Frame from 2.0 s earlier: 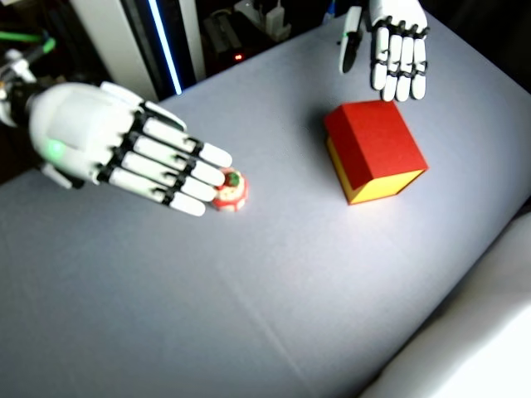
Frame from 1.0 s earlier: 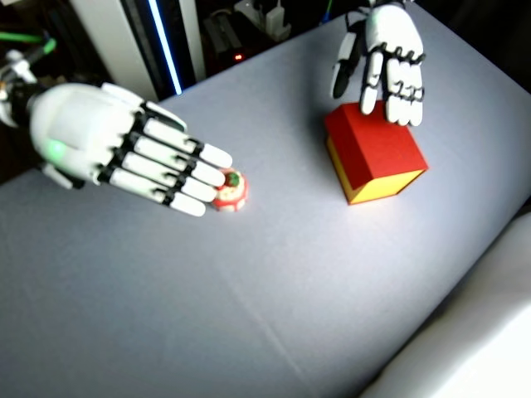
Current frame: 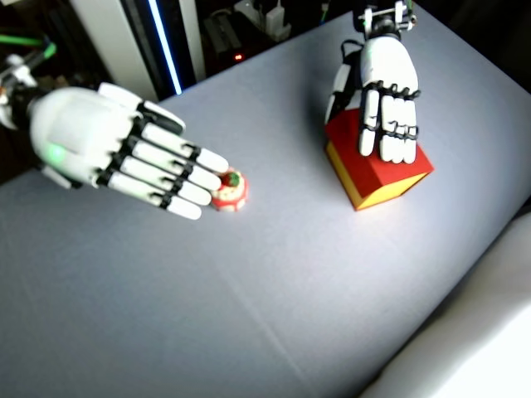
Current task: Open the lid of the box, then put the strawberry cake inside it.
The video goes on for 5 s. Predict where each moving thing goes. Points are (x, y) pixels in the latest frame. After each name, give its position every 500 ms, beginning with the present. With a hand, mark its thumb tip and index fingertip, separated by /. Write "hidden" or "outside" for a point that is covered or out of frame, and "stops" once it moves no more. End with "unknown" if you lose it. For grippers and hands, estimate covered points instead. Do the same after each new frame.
red and yellow lidded box: (377, 158) (384, 163) (384, 163) (383, 163) (383, 163) (385, 164) (391, 166) (398, 168) (416, 163) (417, 166) (411, 172)
left robot hand: (183, 129)/(227, 167) (180, 135)/(224, 171) (179, 137)/(224, 171) (179, 138)/(223, 172) (180, 138)/(224, 172) (179, 137)/(222, 173) stops
right robot hand: (329, 125)/(365, 153) (348, 119)/(402, 135) (376, 100)/(451, 100) (355, 99)/(419, 98) (326, 123)/(371, 138) (329, 133)/(376, 156) (350, 123)/(415, 140) (371, 113)/(455, 123) (415, 91)/(505, 72) (450, 73)/(529, 38) (428, 85)/(495, 65)

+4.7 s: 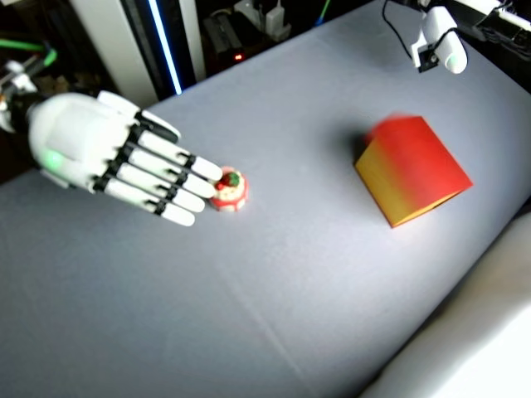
red and yellow lidded box: (411, 172) (411, 172) (411, 172) (419, 172) (427, 172) (439, 166) (430, 174) (423, 180) stops
left robot hand: (178, 137)/(220, 175) (178, 139)/(220, 175) (177, 141)/(220, 176) (176, 141)/(219, 176) (176, 141)/(219, 176) (175, 142)/(217, 178) (176, 141)/(218, 177) (189, 146)/(241, 177) (203, 161)/(263, 190) (212, 173)/(260, 192) (254, 167)/(292, 175)
right robot hand: (457, 70)/(529, 35) (408, 95)/(472, 85) (358, 119)/(413, 135) (383, 116)/(452, 129) (408, 112)/(490, 123) (443, 98)/(525, 82) (461, 79)/(529, 46) (419, 72)/(475, 56) (379, 63)/(420, 68) (370, 55)/(401, 67) (361, 58)/(386, 73)

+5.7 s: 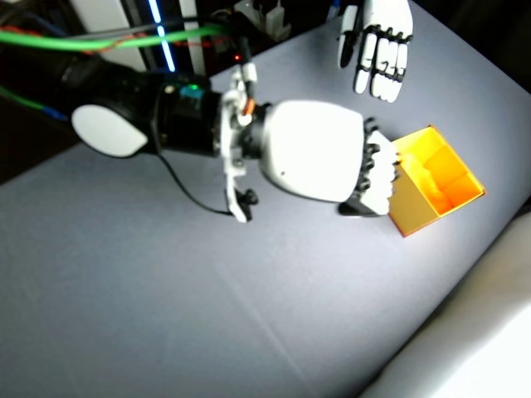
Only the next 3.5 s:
small strawberry cake: hidden hidden (417, 154) (425, 143) (430, 138) (437, 147) (438, 173) (427, 192)
left robot hand: (344, 149)/(383, 151) (383, 143)/(422, 143) (415, 136)/(453, 135) (422, 125)/(459, 126) (427, 120)/(464, 122) (434, 121)/(488, 126) (440, 123)/(524, 131) (440, 120)/(529, 130)
right robot hand: (343, 66)/(359, 91) (333, 75)/(345, 100) (326, 83)/(333, 108) (329, 89)/(329, 113) (331, 92)/(324, 117) stops

